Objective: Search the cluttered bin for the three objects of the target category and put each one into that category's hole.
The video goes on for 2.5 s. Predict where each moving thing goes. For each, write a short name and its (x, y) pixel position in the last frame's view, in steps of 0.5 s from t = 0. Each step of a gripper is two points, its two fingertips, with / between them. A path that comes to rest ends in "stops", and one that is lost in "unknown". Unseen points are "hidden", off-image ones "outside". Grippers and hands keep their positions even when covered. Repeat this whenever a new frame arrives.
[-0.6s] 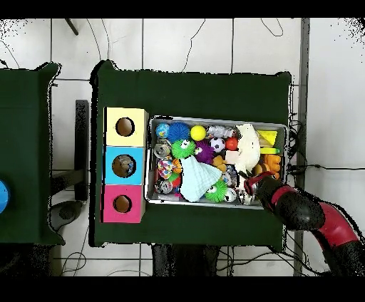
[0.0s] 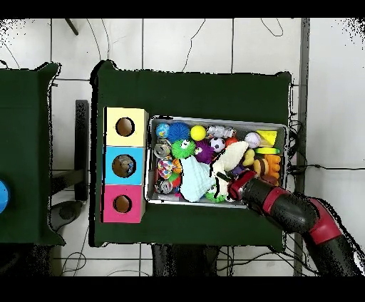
cream cloth: (228, 165) (209, 172) (199, 182) (190, 188) (186, 189) (185, 189)
gripper: (221, 171)/(221, 171) (208, 177)/(208, 177) (195, 194)/(195, 194) (187, 201)/(187, 201) (181, 203)/(181, 203) (181, 203)/(182, 203)

